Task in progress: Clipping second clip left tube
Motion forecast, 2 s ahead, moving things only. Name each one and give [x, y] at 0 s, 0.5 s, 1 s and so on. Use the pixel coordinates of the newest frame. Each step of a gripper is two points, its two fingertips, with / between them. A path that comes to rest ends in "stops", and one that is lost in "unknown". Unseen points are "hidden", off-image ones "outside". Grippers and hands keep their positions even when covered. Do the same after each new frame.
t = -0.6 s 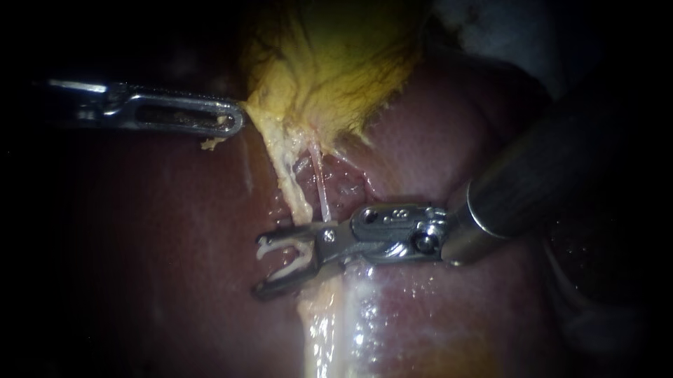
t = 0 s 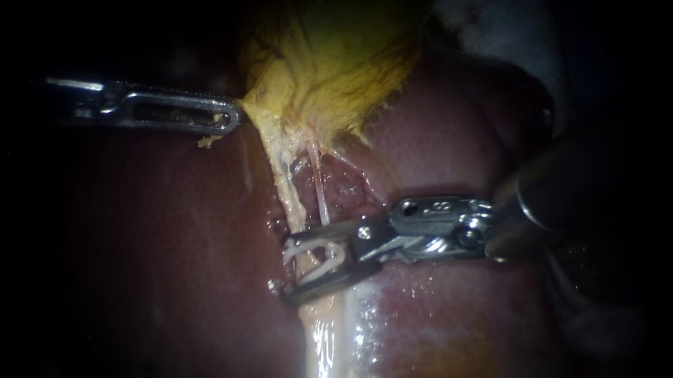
white surgical clip: [318, 260] [322, 246] [322, 240] [309, 265] [301, 279]
right gripper: [286, 243]/[285, 299] [289, 231]/[291, 282] [288, 228]/[293, 274] [273, 253]/[281, 301] [264, 269]/[273, 317]

